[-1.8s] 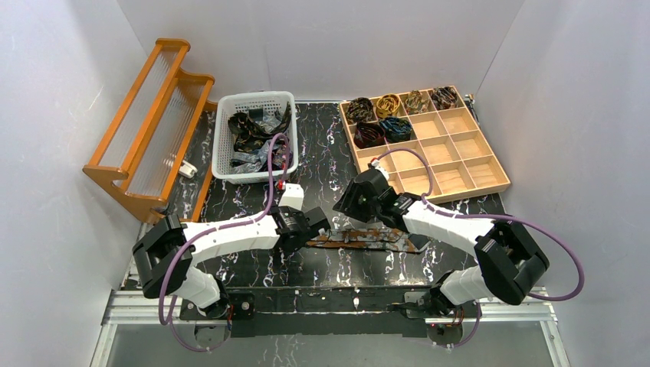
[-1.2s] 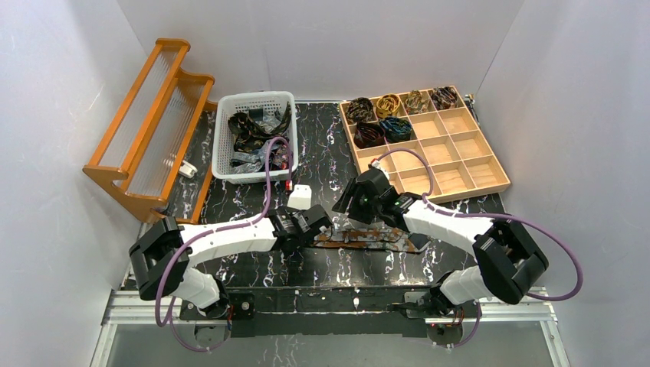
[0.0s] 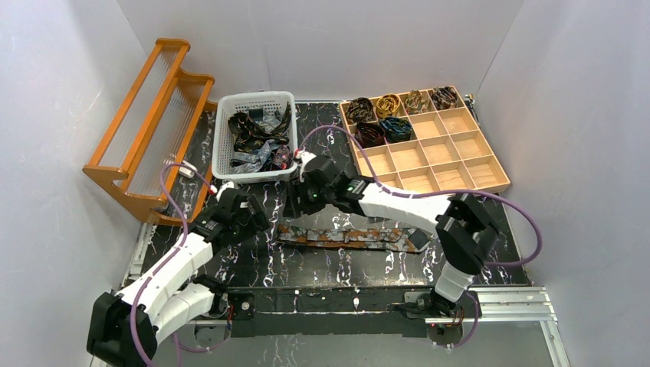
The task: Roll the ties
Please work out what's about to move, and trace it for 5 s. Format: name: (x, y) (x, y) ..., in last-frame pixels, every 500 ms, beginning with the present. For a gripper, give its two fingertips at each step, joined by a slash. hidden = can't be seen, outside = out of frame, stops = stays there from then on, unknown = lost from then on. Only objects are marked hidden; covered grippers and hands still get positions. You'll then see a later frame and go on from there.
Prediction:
robot's left gripper: (249, 235)/(270, 226) (248, 235)/(268, 223) (251, 237)/(271, 226) (263, 234)/(282, 225) (268, 233)/(288, 227) (270, 236)/(289, 230) (271, 236)/(289, 230) (280, 232)/(295, 228) (286, 235)/(296, 232) (291, 236)/(294, 234) (278, 233)/(281, 232)
robot's right gripper: (283, 214)/(298, 209) (284, 234)/(291, 230) (283, 233)/(295, 227) (308, 231)/(331, 232) (303, 233)/(315, 236) (303, 235)/(311, 237) (306, 233)/(311, 235) (308, 234)/(313, 235) (309, 234)/(314, 235) (308, 234)/(313, 236) (301, 226)/(309, 229)

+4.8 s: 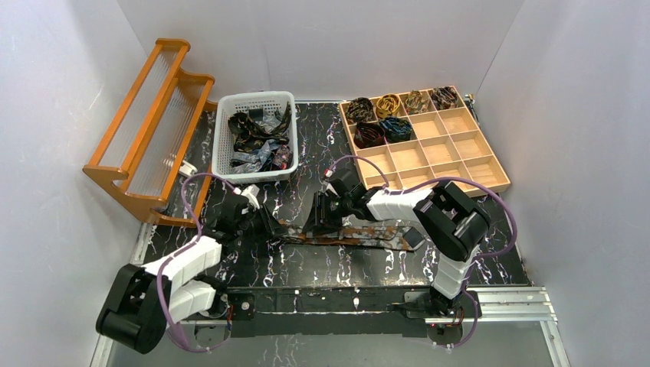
orange and grey patterned tie: (352, 236) (341, 233) (332, 231) stops
robot's left gripper: (284, 233)/(287, 232) (267, 232)/(271, 231) (260, 230)/(264, 229) (257, 227)/(261, 227) (267, 227)/(272, 227) (282, 226)/(298, 229) (292, 223)/(314, 228) (253, 217)/(280, 212) (258, 230)/(280, 221) (265, 234)/(286, 225) (273, 237)/(291, 229)
robot's right gripper: (303, 230)/(313, 233) (294, 228)/(297, 229) (292, 228)/(296, 229) (315, 214)/(319, 215) (329, 211)/(334, 213) (330, 214)/(336, 216) (327, 214)/(336, 217) (304, 214)/(317, 217) (302, 224)/(310, 226) (304, 228)/(309, 229) (305, 235)/(310, 237)

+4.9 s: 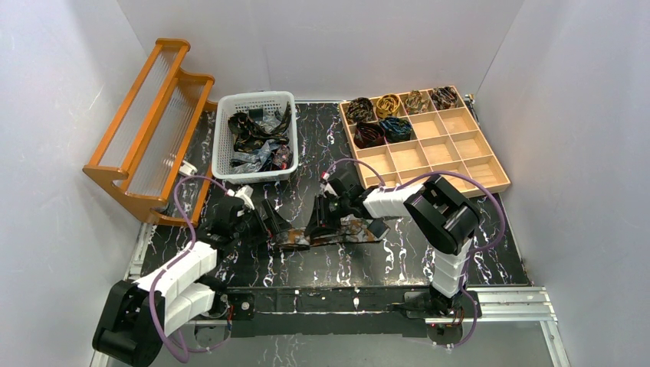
orange and grey patterned tie: (332, 233) (333, 234) (333, 235) (333, 235) (333, 235) (333, 235) (332, 235) (330, 235) (327, 235) (323, 235) (315, 230)
robot's left gripper: (272, 236)/(291, 228) (274, 242)/(291, 233) (274, 245)/(291, 235) (276, 243)/(291, 235) (280, 243)/(292, 236) (285, 245)/(293, 239) (286, 246)/(290, 243) (282, 245)/(287, 243) (279, 241)/(283, 238) (274, 238)/(279, 235) (266, 232)/(271, 230)
robot's right gripper: (305, 234)/(310, 236) (303, 230)/(313, 233) (304, 231)/(312, 233) (308, 236)/(312, 238) (307, 236)/(312, 238) (308, 236)/(312, 238) (306, 237)/(312, 238) (312, 232)/(322, 233) (318, 243)/(326, 245) (314, 242)/(323, 244) (293, 227)/(299, 229)

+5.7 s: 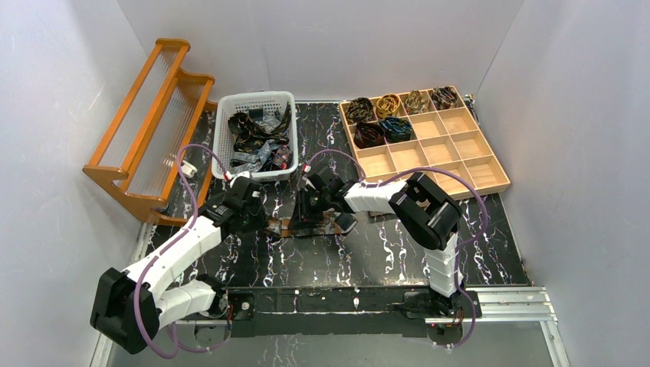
robot's left gripper: (261, 225)/(266, 224) (262, 221)/(267, 220) (261, 223)/(266, 222) (268, 219)/(273, 219) (283, 217)/(295, 220) (302, 215)/(325, 218) (259, 214)/(287, 206) (246, 235)/(270, 221) stops
robot's right gripper: (289, 226)/(294, 227) (300, 238)/(304, 239) (298, 238)/(304, 239) (315, 217)/(322, 219) (334, 210)/(342, 213) (335, 209)/(347, 214) (309, 209)/(326, 195) (289, 224)/(295, 198) (285, 231)/(288, 204) (287, 237)/(290, 211) (287, 236)/(289, 222)

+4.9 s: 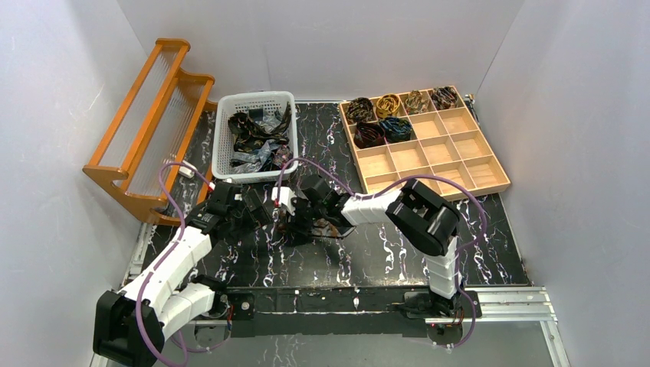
orange and grey patterned tie: (315, 227) (315, 245) stops
robot's left gripper: (248, 235)/(272, 222) (253, 243)/(276, 230) (258, 239)/(280, 226) (260, 239)/(282, 227) (262, 240)/(283, 229) (266, 242)/(286, 231) (274, 243)/(291, 233) (276, 243)/(292, 233) (276, 244)/(292, 234) (279, 244)/(293, 235) (285, 247)/(296, 239)
robot's right gripper: (287, 233)/(289, 219) (286, 262)/(288, 236) (294, 230)/(315, 214) (314, 236)/(327, 240) (308, 239)/(317, 242) (312, 240)/(320, 243) (313, 239)/(320, 242) (307, 235)/(319, 239) (310, 244)/(319, 247) stops

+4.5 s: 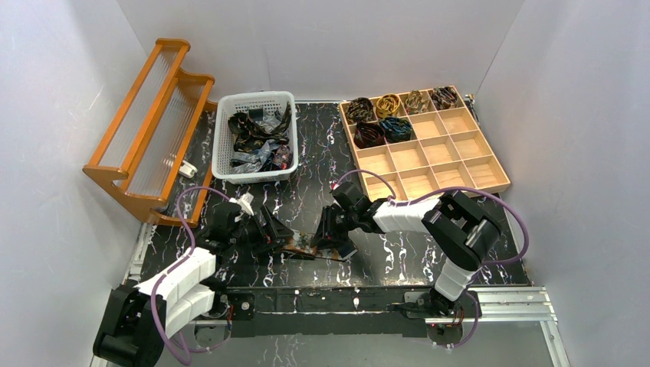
orange and grey patterned tie: (316, 245) (316, 245) (316, 245) (316, 244) (315, 238) (311, 238) (308, 238) (307, 239) (306, 236) hidden hidden
robot's left gripper: (279, 244)/(293, 235) (286, 247)/(296, 239) (288, 248)/(296, 241) (290, 247)/(294, 244) (289, 239)/(292, 236) (284, 238)/(287, 236) (278, 235)/(282, 233) (277, 230)/(283, 230) (278, 226)/(284, 227) (291, 225)/(296, 226) (304, 231)/(329, 235)
robot's right gripper: (312, 245)/(318, 247) (313, 245)/(317, 247) (312, 246)/(316, 247) (312, 246)/(316, 247) (311, 228)/(320, 231) (323, 244)/(330, 246) (320, 247)/(326, 249) (319, 237)/(326, 239) (335, 228)/(343, 232) (343, 223)/(352, 227) (347, 223)/(361, 230)

